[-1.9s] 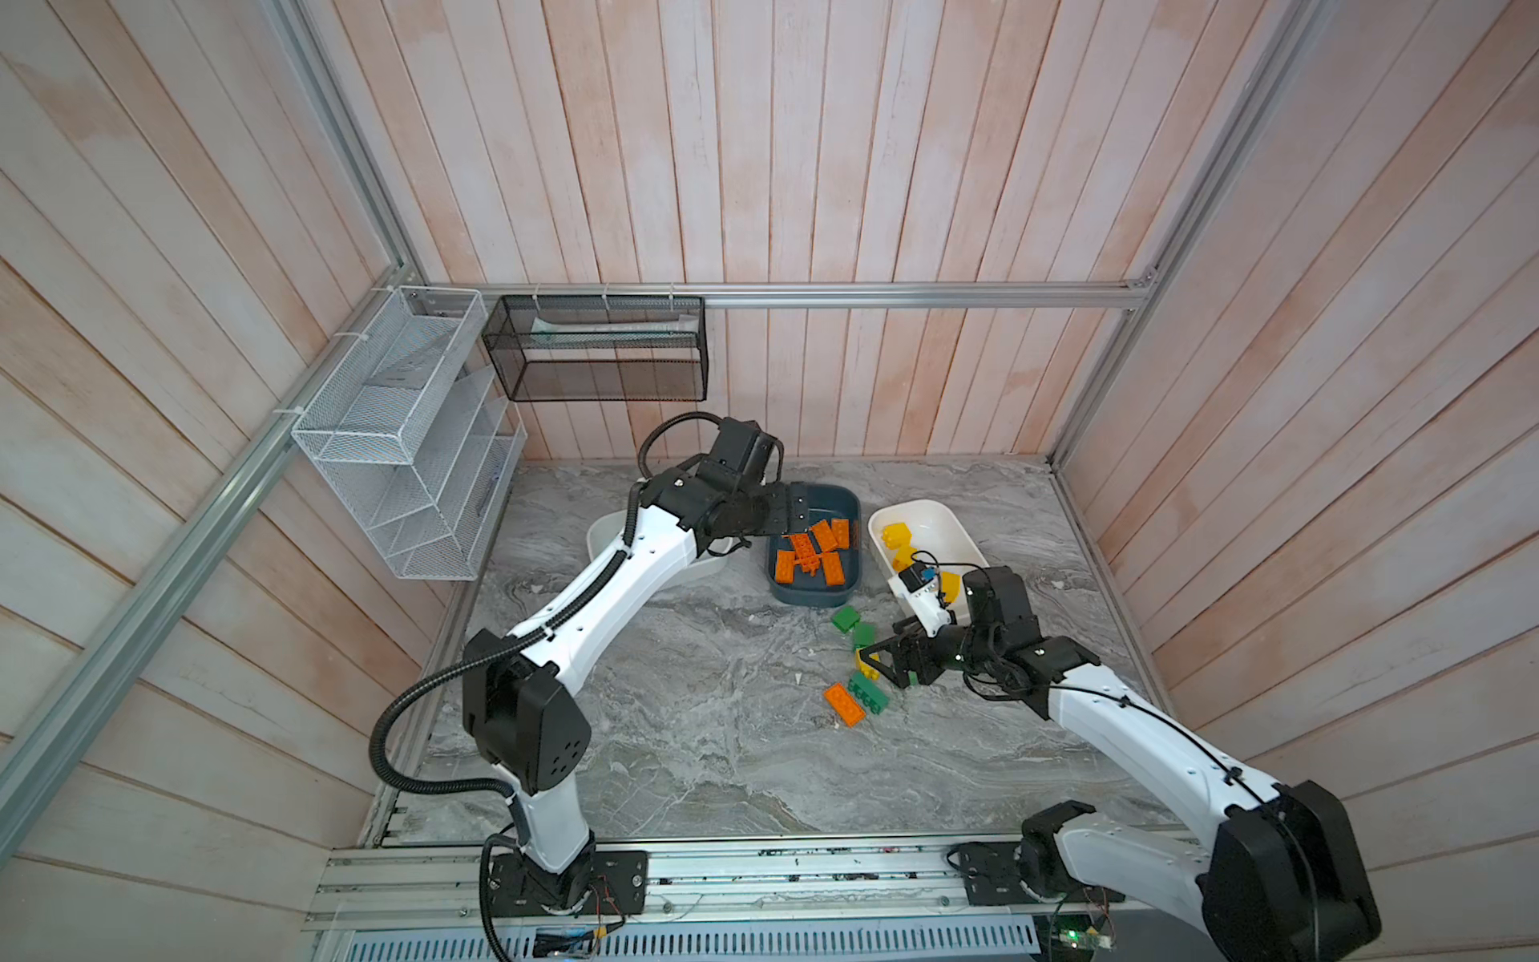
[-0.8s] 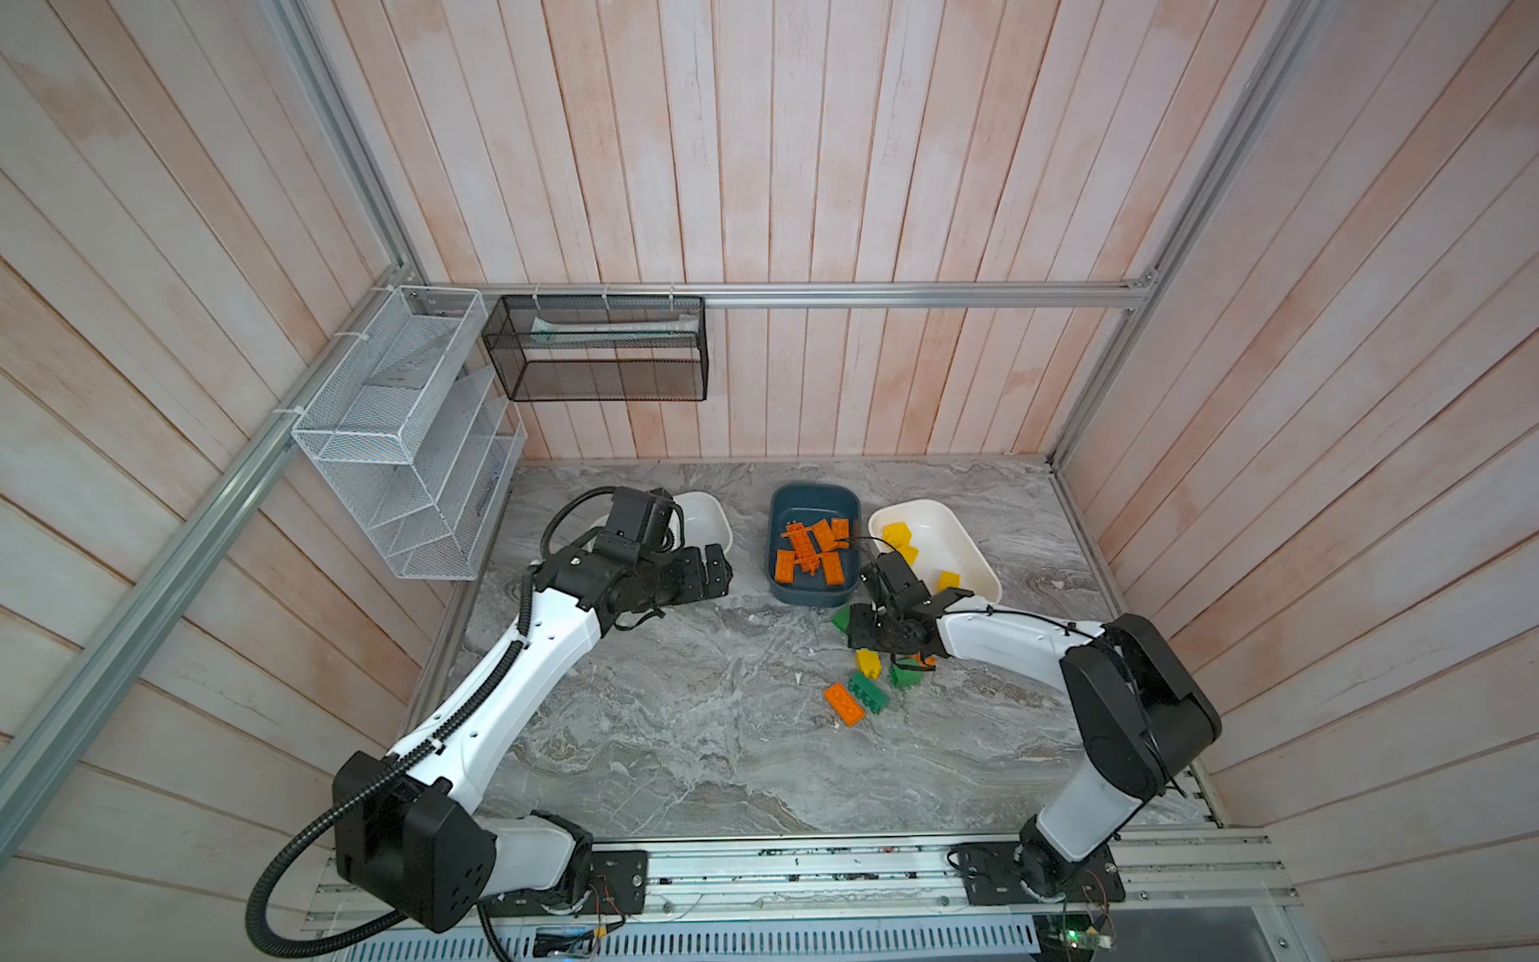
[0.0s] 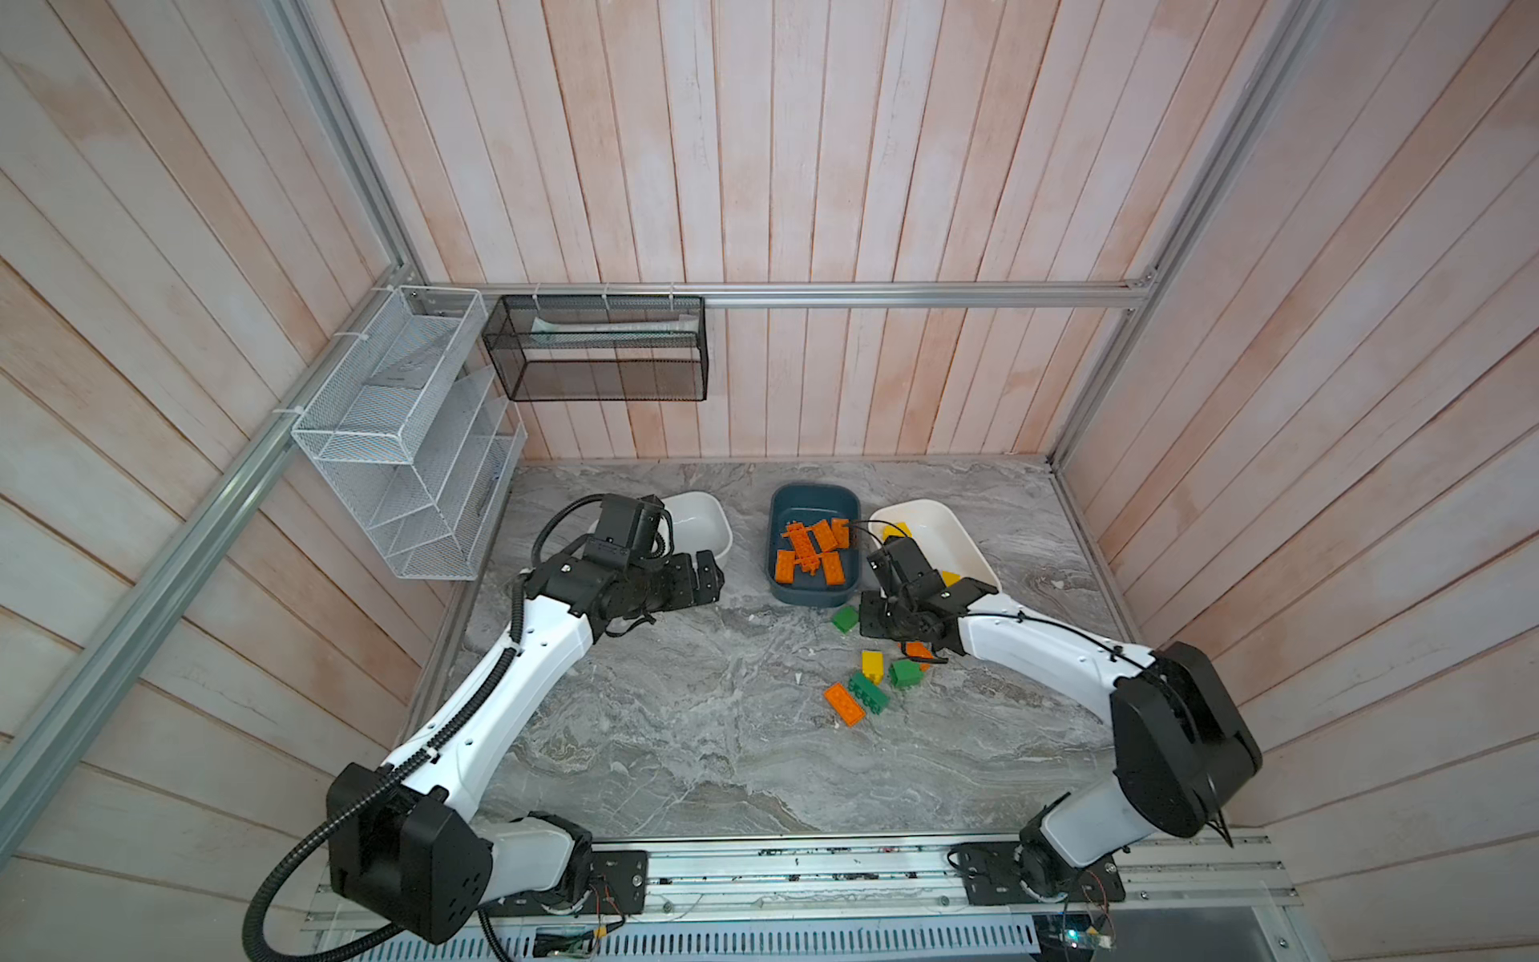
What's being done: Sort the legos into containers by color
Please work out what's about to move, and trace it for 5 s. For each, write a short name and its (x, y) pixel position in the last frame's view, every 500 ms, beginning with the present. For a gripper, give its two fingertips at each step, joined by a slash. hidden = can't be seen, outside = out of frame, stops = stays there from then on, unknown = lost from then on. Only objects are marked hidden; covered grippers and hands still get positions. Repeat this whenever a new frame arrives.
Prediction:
green lego brick: hidden (745, 568) (700, 538) (679, 534) (685, 548) stops
robot's left gripper: (664, 592)/(722, 579) (612, 603)/(670, 581) (601, 629)/(658, 601) (601, 635)/(657, 607) (610, 633)/(664, 605) (617, 632)/(671, 605) stops
robot's right gripper: (864, 615)/(883, 616) (733, 561)/(748, 556) (667, 523)/(680, 518) (650, 506)/(675, 497) (760, 506)/(794, 516) (830, 613)/(856, 644) (837, 618)/(859, 646) (838, 608)/(851, 629) (838, 622)/(846, 638) (833, 614)/(838, 624) (832, 606)/(836, 612)

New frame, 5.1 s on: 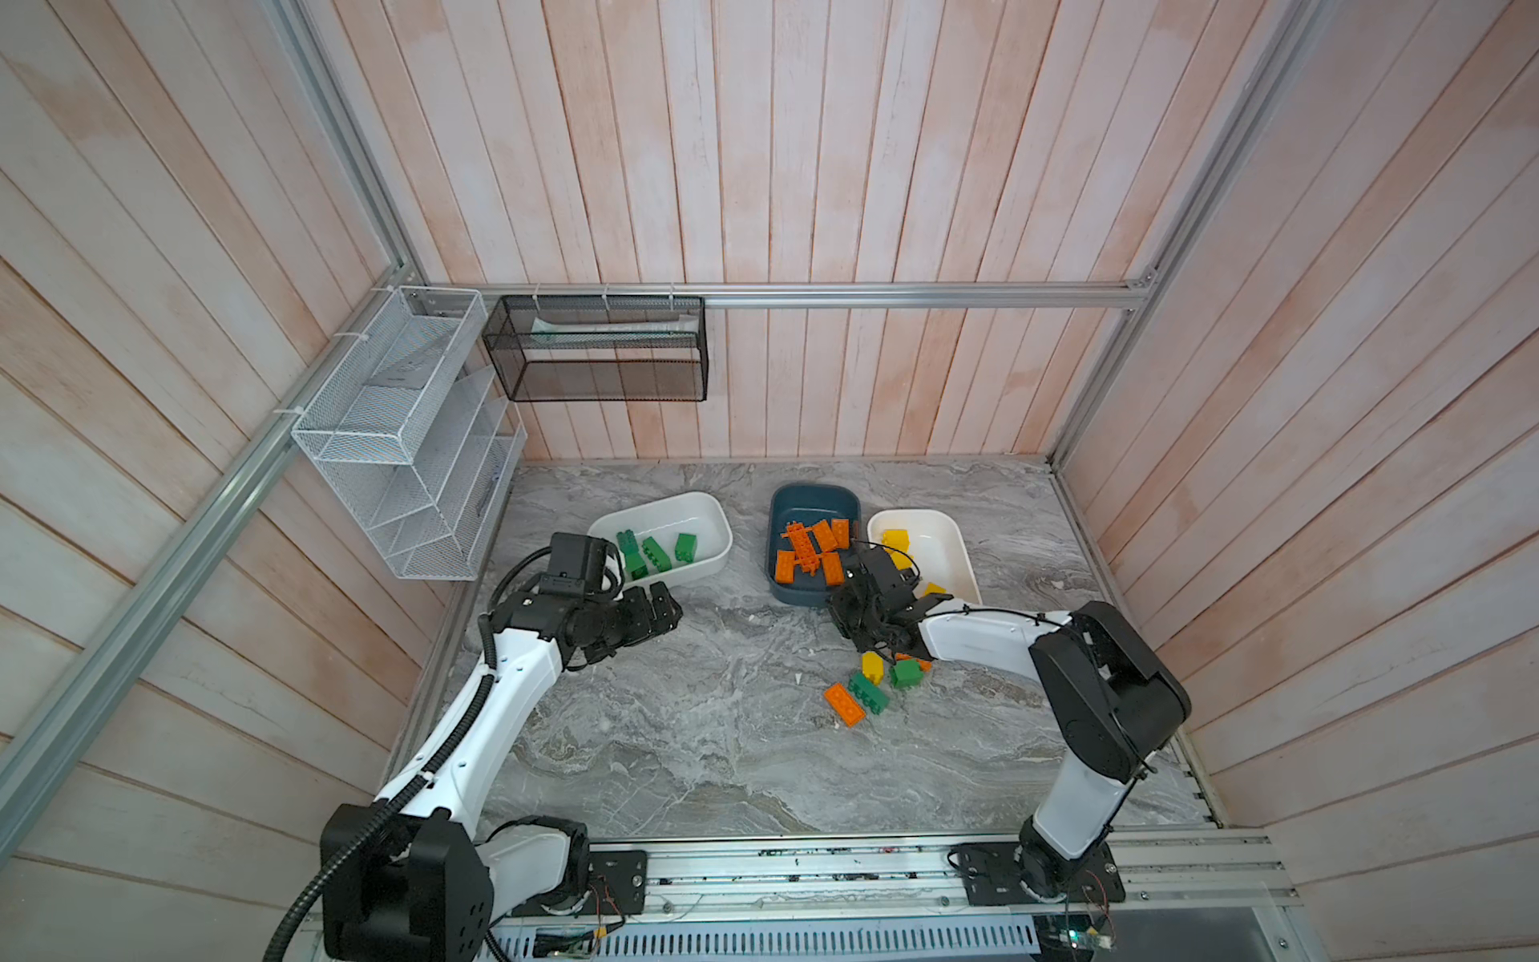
green lego brick: hidden hidden hidden (863, 633) (863, 633) hidden hidden hidden hidden (769, 517) hidden
robot's right gripper: (833, 606)/(836, 612) (838, 612)/(842, 618) (852, 612)/(860, 621) (864, 614)/(878, 626) (864, 612)/(888, 628) (850, 619)/(875, 631) (859, 627)/(876, 631) (866, 573)/(884, 579) (833, 535)/(849, 539) (787, 522)/(801, 525) (685, 512)/(699, 510)

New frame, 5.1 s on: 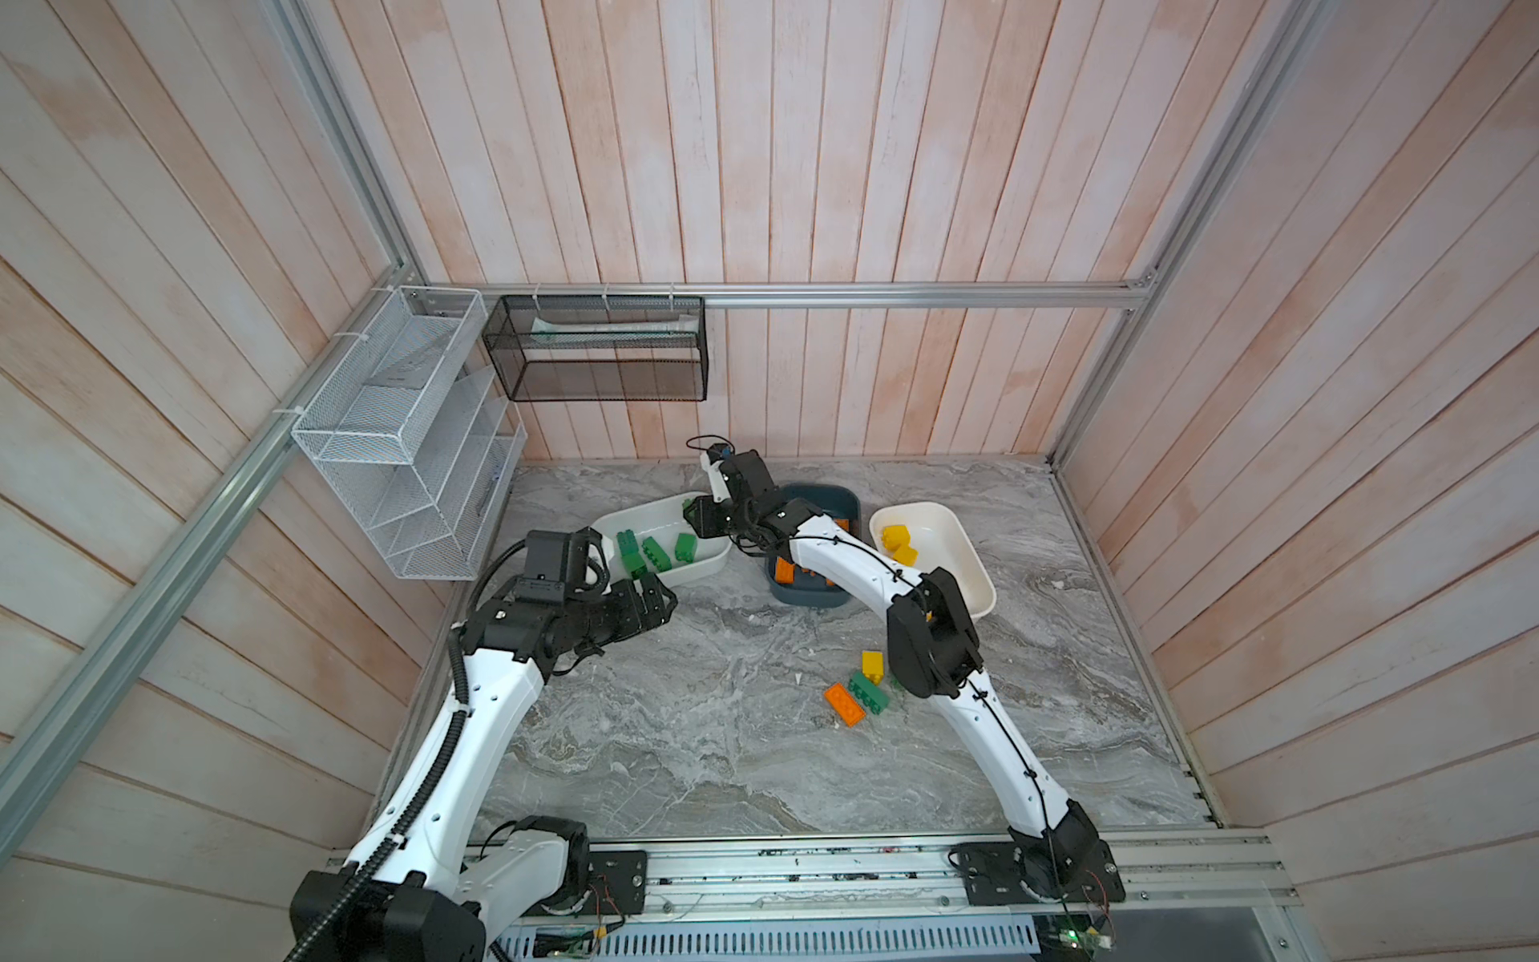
yellow lego brick: (870, 664) (870, 664) (870, 664) (870, 664) (870, 664) hidden hidden hidden (928, 536) stops
long dark green lego brick: (868, 693) (868, 693) (868, 693) (868, 693) (868, 693) (868, 693) (868, 693) (868, 693) (868, 693) (860, 676) (807, 594)
robot's left gripper: (621, 624)/(675, 601) (628, 620)/(680, 596) (645, 624)/(692, 598) (647, 638)/(693, 611) (646, 640)/(693, 614) (673, 627)/(713, 599) (689, 612)/(727, 584) (686, 613)/(724, 585) (685, 610)/(722, 582) (683, 610)/(720, 582) (654, 599)/(694, 569)
robot's right gripper: (682, 512)/(697, 511) (734, 518)/(772, 513) (842, 622)/(884, 629) (857, 655)/(890, 662) (863, 662)/(879, 665) (930, 551)/(947, 556) (915, 540)/(943, 544) (877, 602)/(914, 589) (853, 697)/(875, 672) (866, 701)/(877, 687) (796, 588)/(805, 579)

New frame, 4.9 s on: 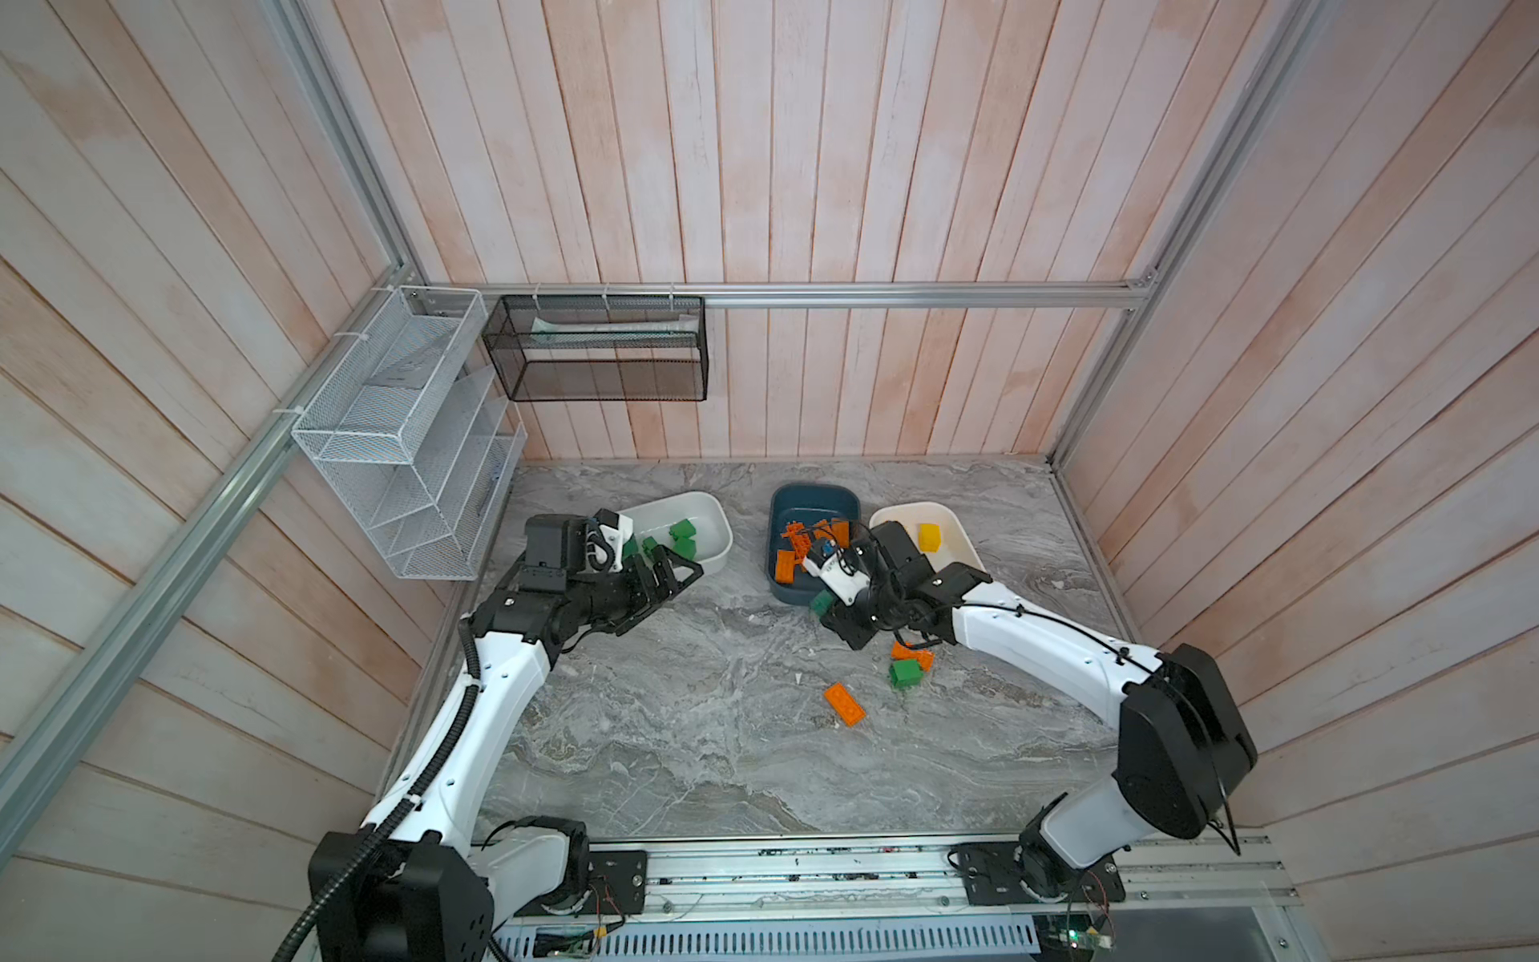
long dark green lego brick: (827, 608) (725, 536) hidden hidden (700, 529) stops
orange lego brick: (844, 705) (844, 705) (844, 705) (844, 705) (844, 705) hidden hidden hidden (825, 510) hidden (806, 517)
robot's right gripper: (822, 622)/(831, 613) (702, 538)/(712, 531) (686, 523)/(701, 514) (715, 540)/(742, 521) (799, 659)/(835, 638) (830, 715)/(862, 694) (840, 711)/(858, 698) (834, 616)/(850, 609) (815, 518)/(830, 512) (796, 521)/(821, 503) (853, 571)/(890, 562)

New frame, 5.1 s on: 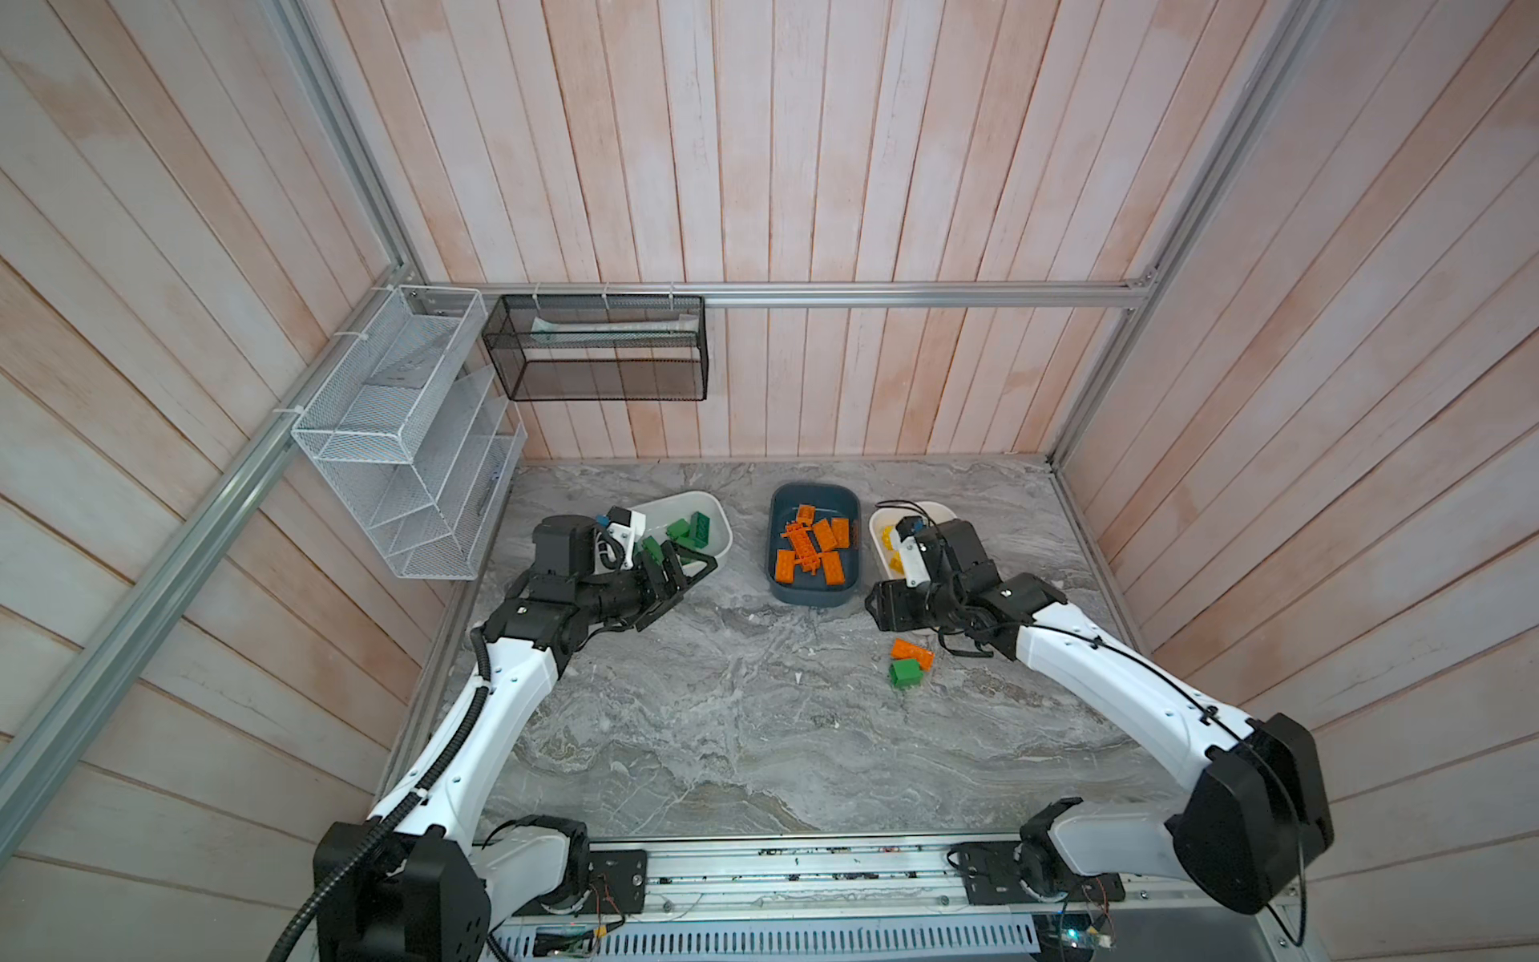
square green lego brick: (904, 673) (903, 674) (902, 675) (902, 677) (902, 684) (880, 634) (747, 549) (702, 530) (706, 545) stops
robot's left gripper: (683, 594)/(715, 564) (686, 599)/(718, 570) (685, 602)/(718, 574) (684, 606)/(718, 578) (684, 610)/(718, 582) (670, 612)/(706, 583) (631, 602)/(672, 571) (626, 605)/(668, 573) (638, 610)/(676, 577) (651, 619)/(685, 585) (651, 620)/(686, 587)
robot's right gripper: (867, 604)/(905, 599) (895, 645)/(931, 670) (903, 650)/(922, 683) (904, 658)/(917, 680) (900, 671)/(914, 692) (880, 613)/(894, 629) (733, 535)/(748, 539) (690, 518)/(710, 518) (759, 535)/(794, 530) (864, 647)/(896, 625) (893, 669)/(911, 644)

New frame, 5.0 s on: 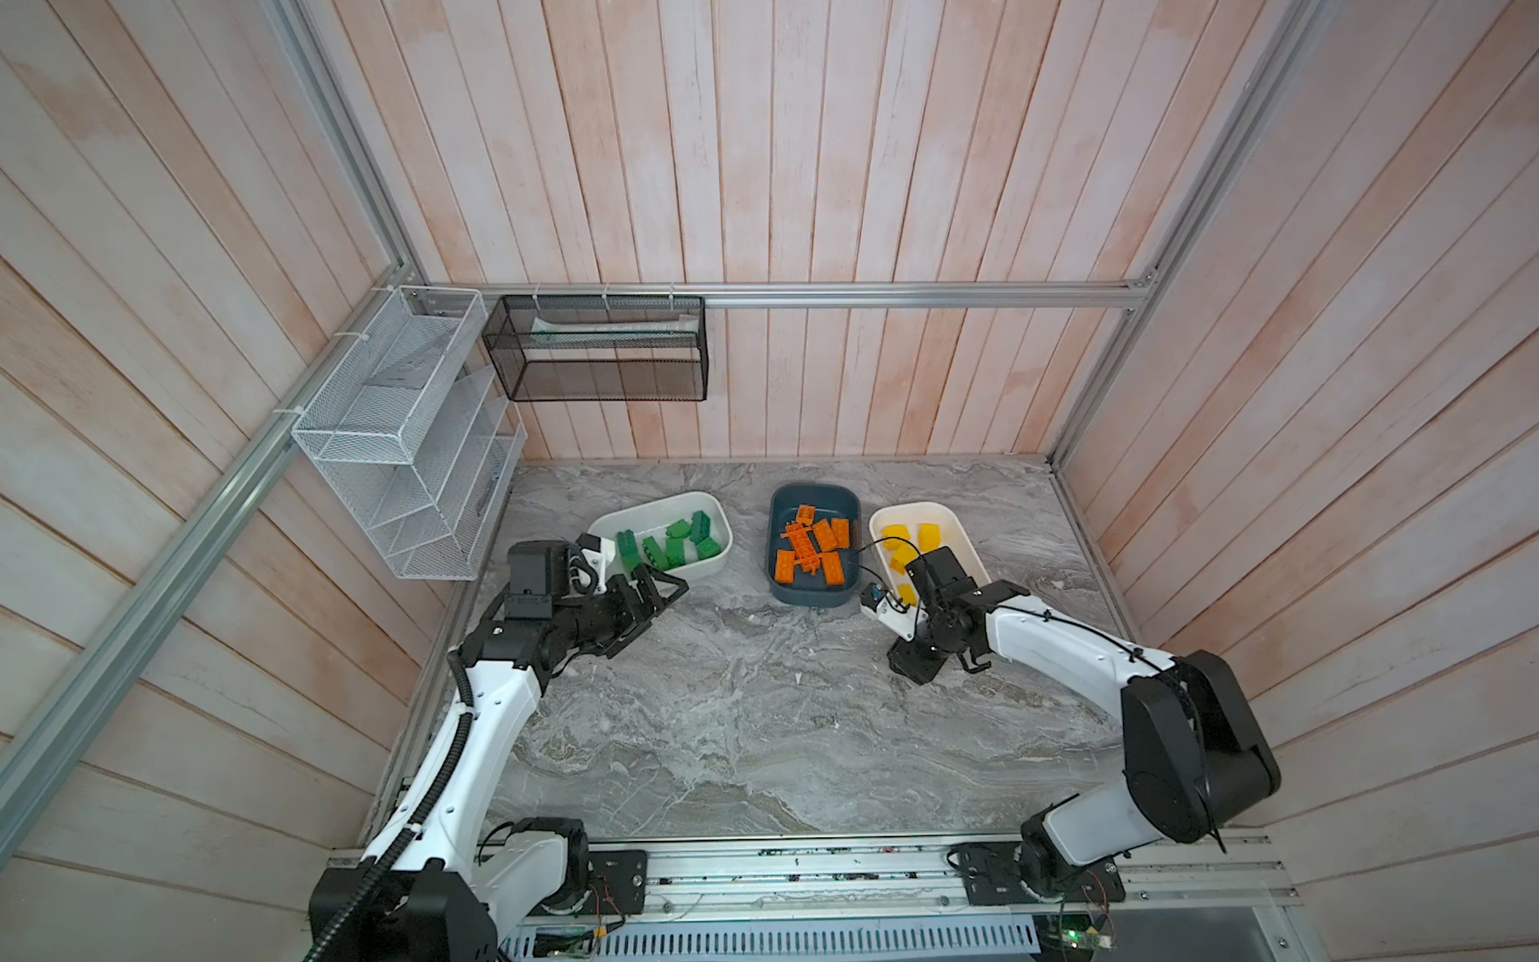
robot's left gripper: (651, 620)/(686, 587) (651, 625)/(687, 593) (651, 630)/(687, 598) (651, 632)/(687, 600) (652, 629)/(688, 597) (655, 589)/(689, 558) (649, 581)/(686, 555) (581, 603)/(635, 593) (578, 598)/(633, 595) (577, 584)/(633, 586) (577, 583)/(632, 585)
robot's right gripper: (893, 669)/(911, 644) (897, 659)/(914, 632) (900, 667)/(917, 641) (900, 665)/(912, 648) (884, 642)/(894, 630) (815, 549)/(827, 539) (843, 555)/(873, 538) (987, 583)/(1048, 591) (1008, 590)/(1068, 607) (997, 582)/(1057, 595) (992, 580)/(1053, 592)

